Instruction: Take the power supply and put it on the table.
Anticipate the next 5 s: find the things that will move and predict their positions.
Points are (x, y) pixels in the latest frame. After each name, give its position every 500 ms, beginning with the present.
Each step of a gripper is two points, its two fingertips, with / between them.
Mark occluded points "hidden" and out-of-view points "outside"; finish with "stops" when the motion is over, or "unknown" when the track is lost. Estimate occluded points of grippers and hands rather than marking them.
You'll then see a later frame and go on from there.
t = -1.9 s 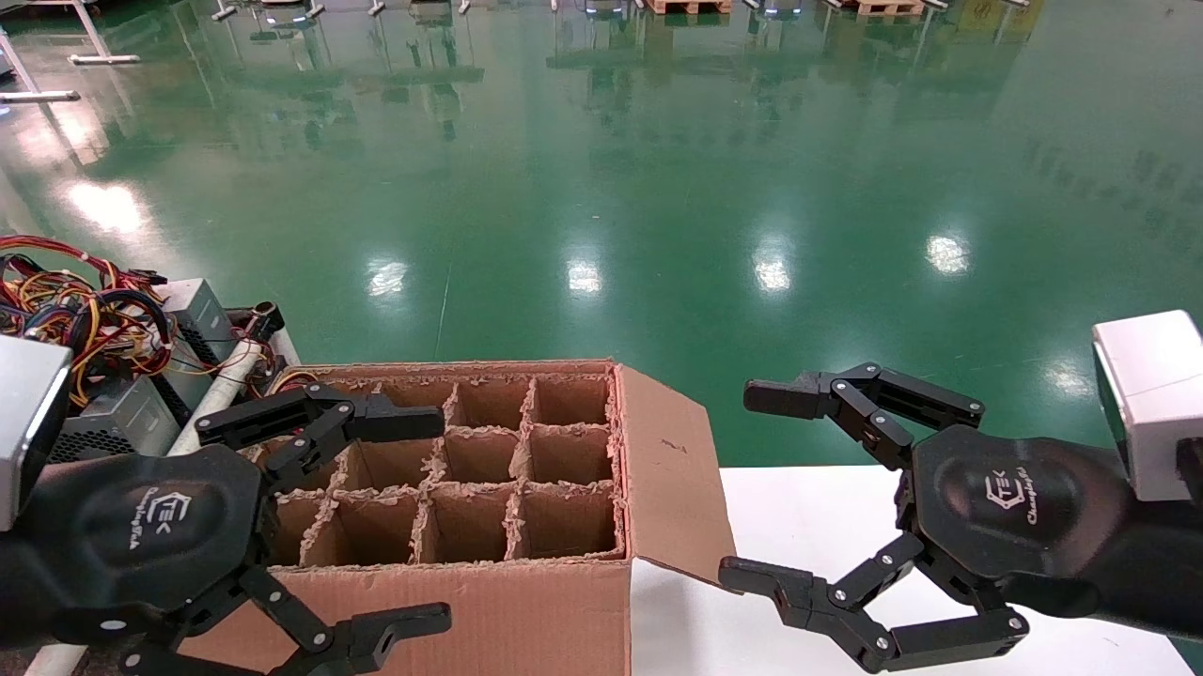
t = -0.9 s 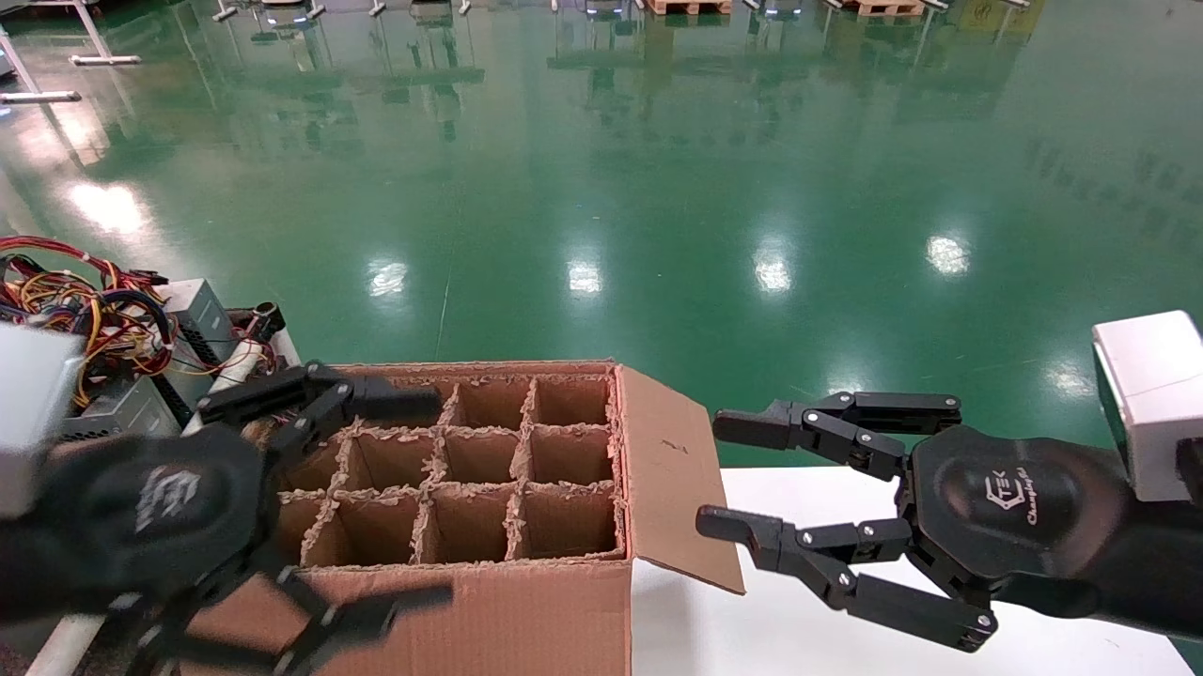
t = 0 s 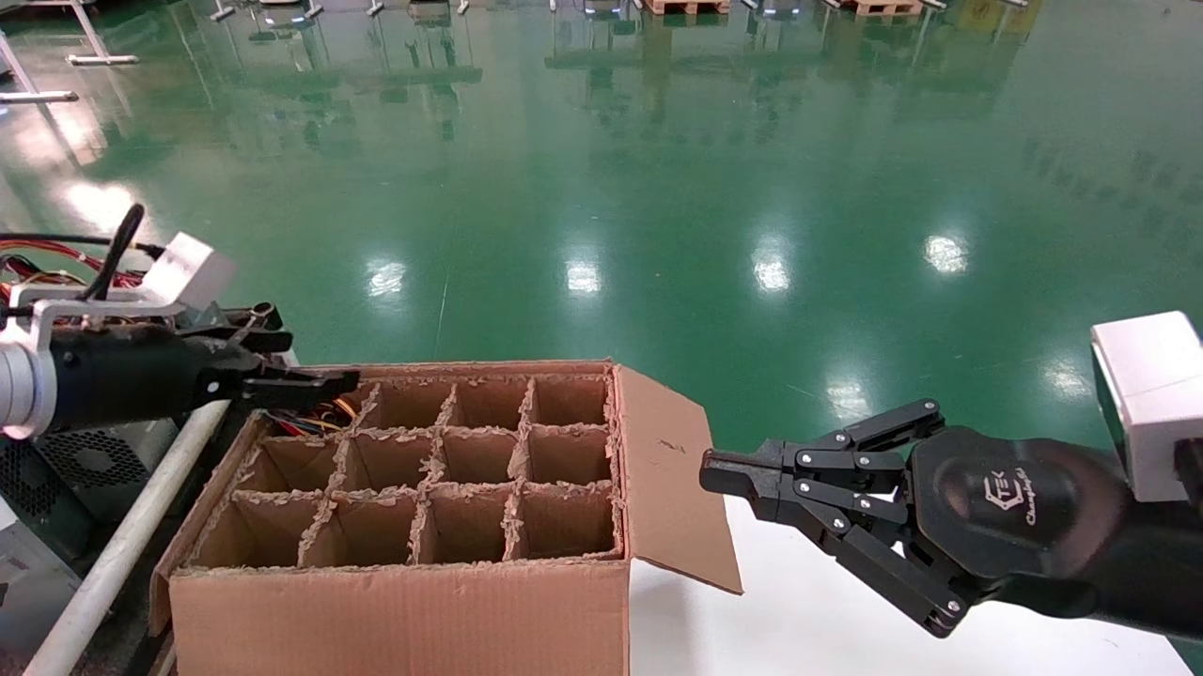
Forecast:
grey power supply with coloured cables: (338, 447) (338, 447) (338, 447) (338, 447) (338, 447) (338, 444) (324, 415) (307, 380) (289, 345) (184, 263) hidden
robot's left gripper: (354, 388)/(306, 350) (328, 421)/(279, 386) (329, 437)/(289, 411) (327, 434)/(307, 424) (321, 421)/(315, 419) (308, 393)/(306, 393) (293, 375)/(292, 377) (276, 326)/(275, 329) (218, 190)/(217, 193) (31, 10)/(31, 14) outside
robot's right gripper: (728, 480)/(729, 469) (728, 485)/(731, 464) (732, 513)/(740, 442) (746, 544)/(756, 422) (754, 556)/(764, 416) stops

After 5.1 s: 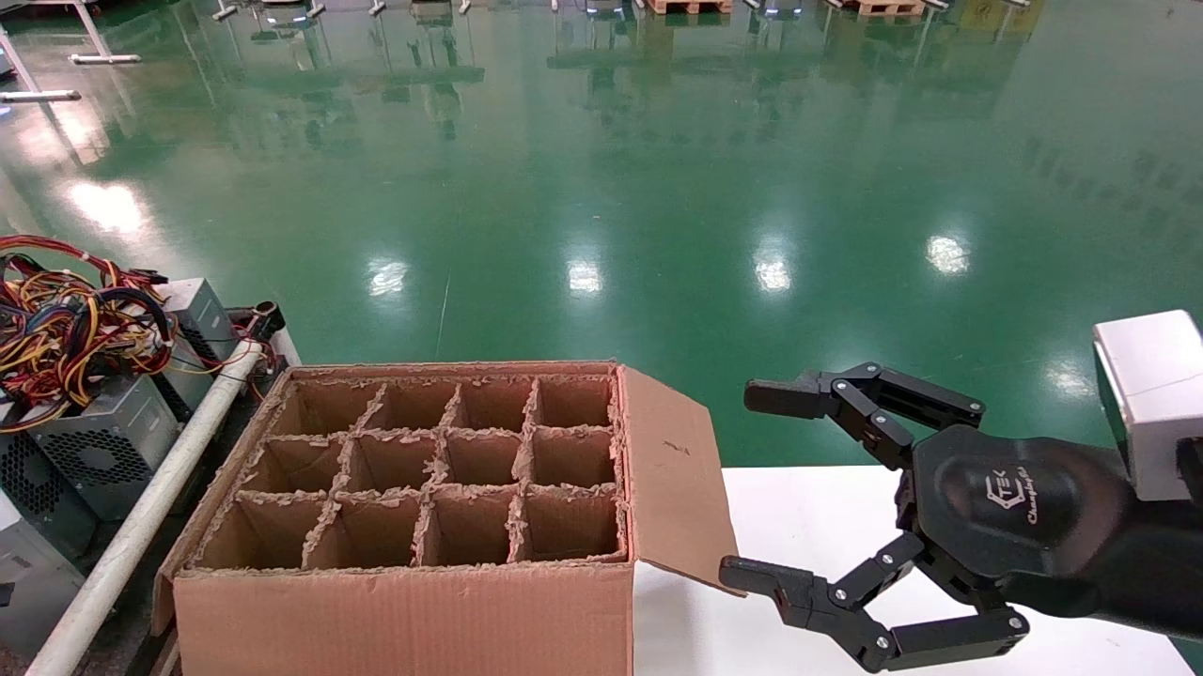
robot's left gripper: outside outside outside outside outside outside outside outside outside outside (162, 204)/(101, 135)

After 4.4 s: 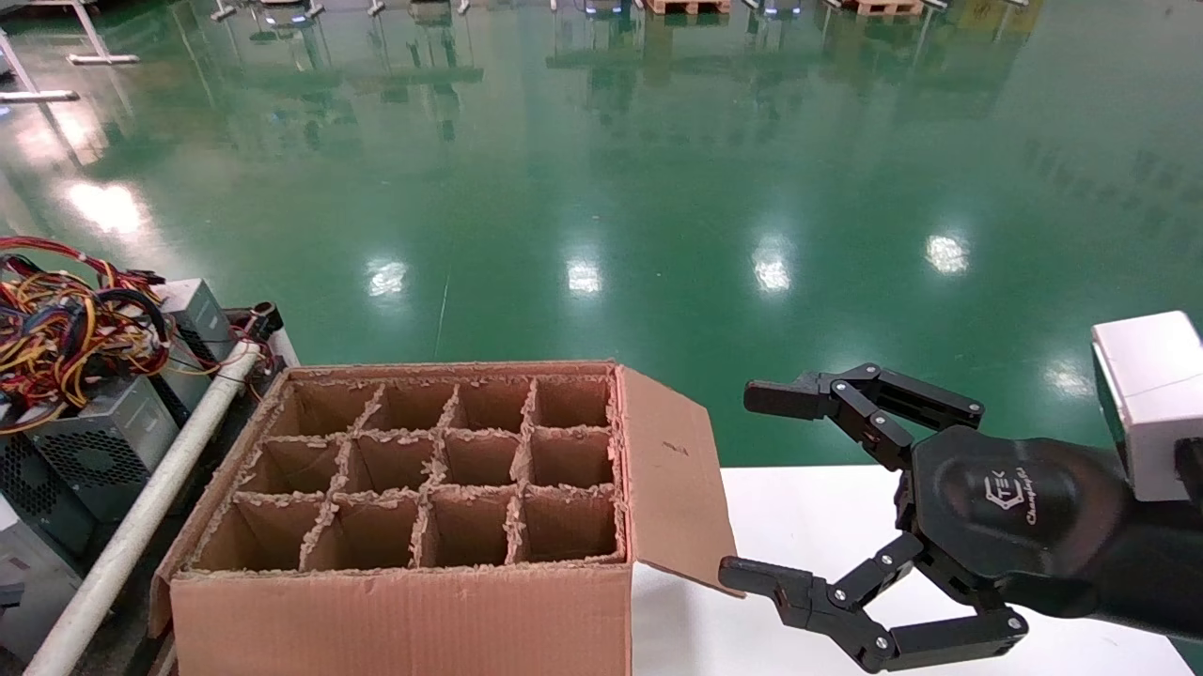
robot's left gripper: outside (119, 173)/(50, 107) (295, 323)/(258, 238) (396, 486)/(382, 365) (432, 625)/(432, 460) (431, 619)/(430, 455) (430, 612)/(429, 451) stops

